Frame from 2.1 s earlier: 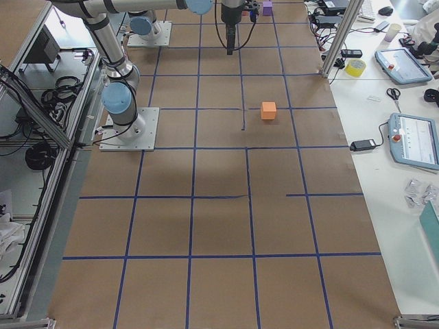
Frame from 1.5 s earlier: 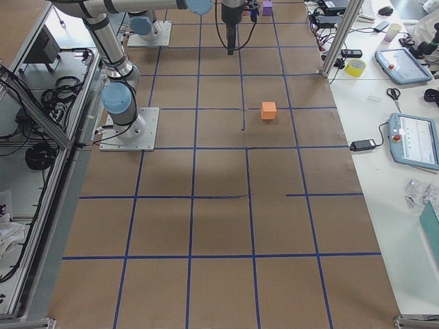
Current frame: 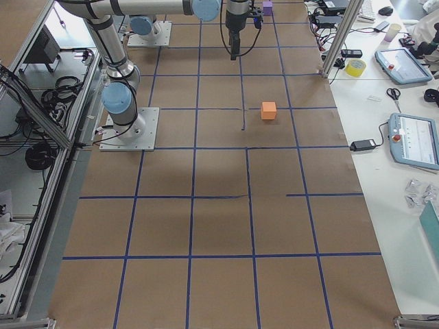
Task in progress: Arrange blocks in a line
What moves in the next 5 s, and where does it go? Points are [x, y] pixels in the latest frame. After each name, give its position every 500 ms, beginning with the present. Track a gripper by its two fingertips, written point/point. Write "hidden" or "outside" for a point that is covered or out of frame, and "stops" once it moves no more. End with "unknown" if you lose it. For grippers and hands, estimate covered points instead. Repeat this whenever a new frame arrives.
orange block: [268, 110] [268, 110] [268, 110] [268, 110] [268, 110] [269, 107] [266, 92] [258, 66] [257, 62] stops
robot's right gripper: [231, 46]/[233, 60] [250, 64]/[252, 78] [265, 84]/[267, 97] [269, 97]/[270, 111] [268, 104]/[268, 116] [268, 107]/[268, 115] [269, 90]/[269, 98] [260, 63]/[260, 70] [254, 58]/[254, 66] [256, 60]/[256, 67] [257, 61]/[257, 68]

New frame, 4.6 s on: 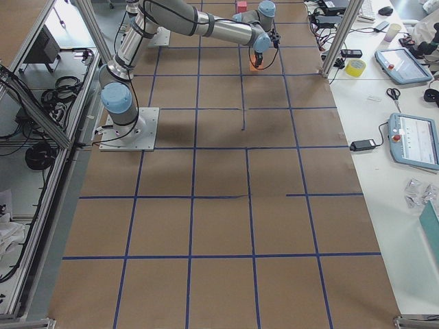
robot's left gripper: outside outside outside outside outside outside [270, 21]/[273, 28] [268, 47]/[269, 55] [263, 54]/[263, 63] [258, 60]/[260, 69] [257, 61]/[258, 70]
robot's right gripper: [256, 61]/[256, 67] [257, 61]/[257, 68] [257, 57]/[258, 68] [258, 44]/[259, 55] [251, 35]/[252, 47] [237, 43]/[238, 57] [231, 50]/[233, 63] [233, 49]/[234, 62] [233, 50]/[235, 63] [233, 48]/[235, 62] [233, 44]/[235, 58]

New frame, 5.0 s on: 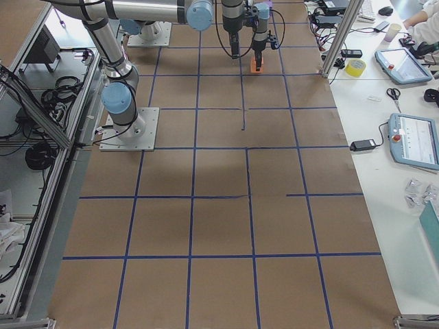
orange block: [257, 64] [260, 44] [262, 24] [261, 8] [259, 2] [258, 4] [257, 5] [255, 7] stops
robot's left gripper: [257, 61]/[258, 70] [257, 56]/[258, 62] [262, 25]/[264, 32] [262, 2]/[261, 8] outside/[260, 4] [259, 2]/[259, 7] [258, 4]/[258, 8] [256, 8]/[256, 12] stops

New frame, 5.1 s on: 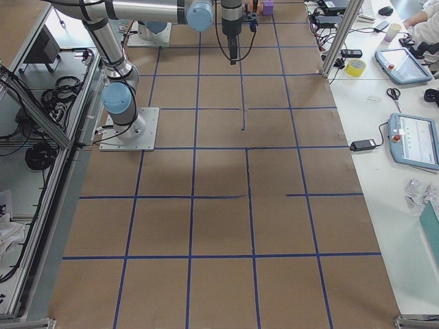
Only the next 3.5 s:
robot's left gripper: [255, 10]/[255, 14] [255, 10]/[254, 15] [255, 5]/[255, 12] outside/[254, 6] outside outside outside outside

